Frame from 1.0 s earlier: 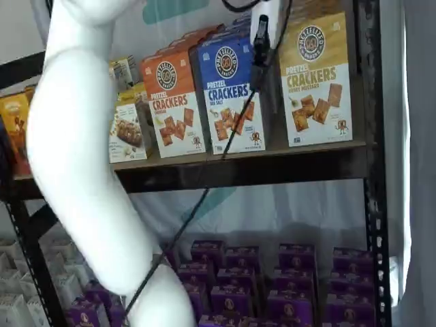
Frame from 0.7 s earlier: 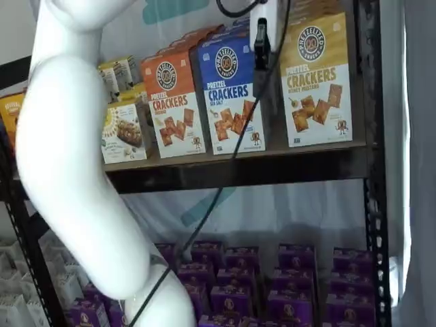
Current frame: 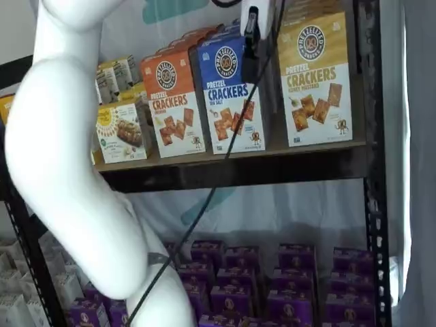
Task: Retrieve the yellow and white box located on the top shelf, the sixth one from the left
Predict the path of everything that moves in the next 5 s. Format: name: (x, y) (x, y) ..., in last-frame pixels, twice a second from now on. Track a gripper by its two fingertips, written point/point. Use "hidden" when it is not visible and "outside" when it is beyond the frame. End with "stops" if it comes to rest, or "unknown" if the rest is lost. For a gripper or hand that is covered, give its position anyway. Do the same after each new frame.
robot gripper: (249, 81)/(255, 75) (243, 62)/(249, 59) (258, 51)/(264, 52) (267, 50)/(273, 50) (274, 48)/(279, 47) (281, 49)/(285, 48) (284, 54)/(288, 50) (287, 53)/(289, 50) (289, 55)/(291, 51) (290, 56)/(292, 52) (291, 58)/(293, 53)

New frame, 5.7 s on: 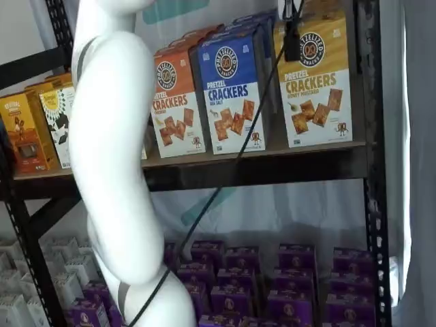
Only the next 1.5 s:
yellow and white pretzel crackers box: (313, 82) (310, 83) (306, 84) (302, 86)
robot gripper: (292, 60)/(294, 55) (287, 61)/(289, 56) (282, 62)/(285, 57) (277, 63)/(280, 58)

